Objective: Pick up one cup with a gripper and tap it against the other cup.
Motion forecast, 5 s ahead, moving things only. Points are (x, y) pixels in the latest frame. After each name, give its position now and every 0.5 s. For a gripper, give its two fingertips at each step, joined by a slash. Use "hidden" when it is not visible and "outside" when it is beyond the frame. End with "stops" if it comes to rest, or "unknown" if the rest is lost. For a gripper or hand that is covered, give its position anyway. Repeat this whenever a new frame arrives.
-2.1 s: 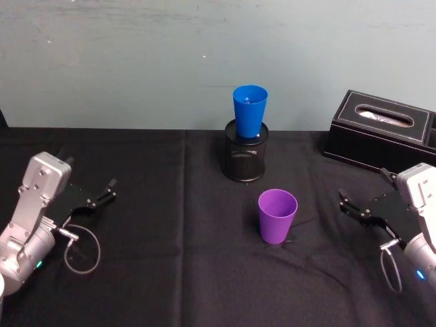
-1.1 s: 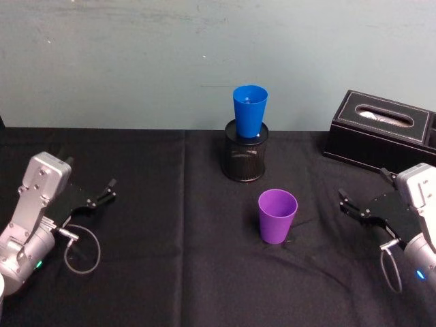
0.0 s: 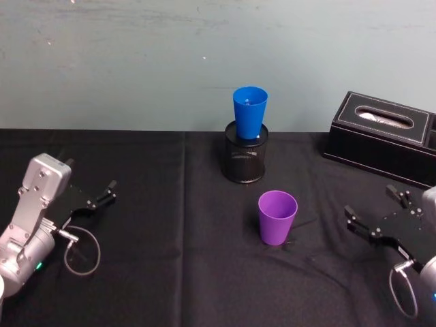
robot's right gripper: (348, 210)/(387, 190) (335, 228)/(372, 206) (315, 236)/(350, 214) (296, 238)/(329, 214) (283, 240)/(316, 216) (275, 234)/(307, 210) (268, 226)/(300, 203) (261, 223)/(292, 200) (256, 218)/(286, 196) stops

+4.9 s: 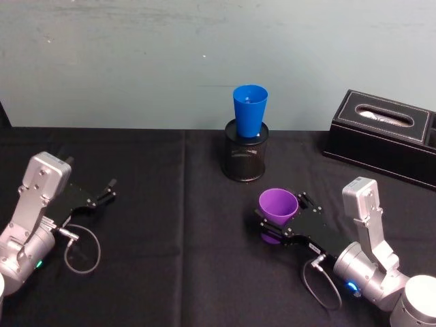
purple cup: (277, 215) (278, 213) (278, 213) (278, 213) (279, 210) (281, 208) (283, 201) (287, 180) (289, 159) (290, 145) (291, 140)
robot's right gripper: (256, 217)/(286, 195) (259, 214)/(282, 197) (259, 213)/(282, 197) (259, 214)/(282, 197) (259, 211)/(282, 194) (261, 208)/(285, 190) (262, 202)/(286, 185) (267, 183)/(292, 166) (269, 159)/(296, 143) (270, 146)/(298, 131) (270, 139)/(299, 125)

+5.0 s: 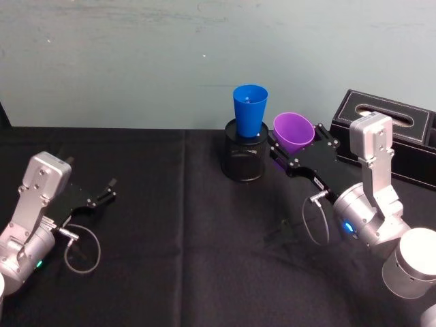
purple cup: (291, 140) (290, 140) (290, 140) (289, 139) (288, 135) (287, 131) (280, 119) (275, 113) (271, 108) (268, 105) (266, 104)
robot's right gripper: (270, 139)/(299, 125) (269, 140)/(298, 125) (269, 140)/(298, 125) (269, 139)/(298, 125) (269, 139)/(298, 125) (267, 125)/(296, 113) (259, 112)/(287, 102) (254, 107)/(282, 97) (250, 105)/(277, 95) (248, 103)/(275, 92) (247, 101)/(274, 91)

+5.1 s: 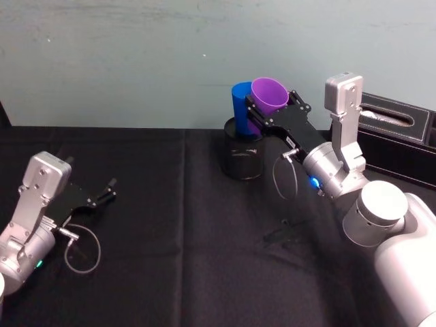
purple cup: (266, 104) (270, 107) (274, 115) (283, 124) (291, 131) (290, 130) (290, 130) (290, 130) (290, 136) (292, 146) (295, 158)
robot's right gripper: (247, 101)/(274, 91) (250, 103)/(277, 93) (254, 110)/(281, 99) (263, 120)/(290, 108) (270, 127)/(298, 114) (270, 126)/(298, 113) (270, 126)/(297, 113) (270, 125)/(297, 113) (269, 130)/(296, 117) (274, 141)/(303, 128) (276, 155)/(305, 142)

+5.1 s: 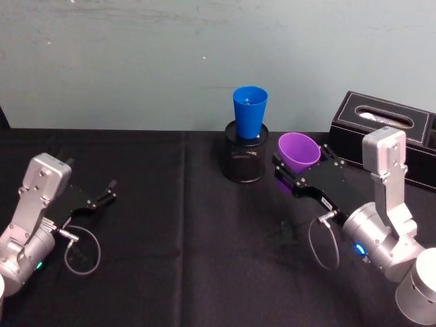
purple cup: (296, 161) (291, 176) (289, 190) (288, 201) (286, 210) (285, 212) (283, 213) stops
robot's right gripper: (275, 158)/(304, 144) (271, 174)/(298, 160) (269, 187)/(296, 172) (268, 200)/(295, 186) (267, 206)/(293, 192) (265, 214)/(290, 199) (262, 212)/(287, 198) (262, 211)/(287, 197) (258, 214)/(292, 195) (258, 213)/(292, 193) (260, 204)/(294, 185)

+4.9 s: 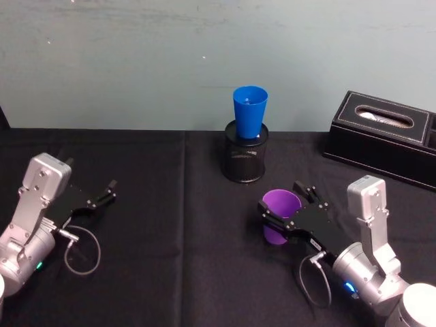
robot's right gripper: (259, 206)/(294, 187) (261, 194)/(296, 175) (263, 184)/(300, 165) (263, 185)/(300, 166) (269, 182)/(305, 164) (287, 177)/(325, 161) (307, 173)/(347, 161) (315, 182)/(355, 171) (315, 192)/(353, 181) stops

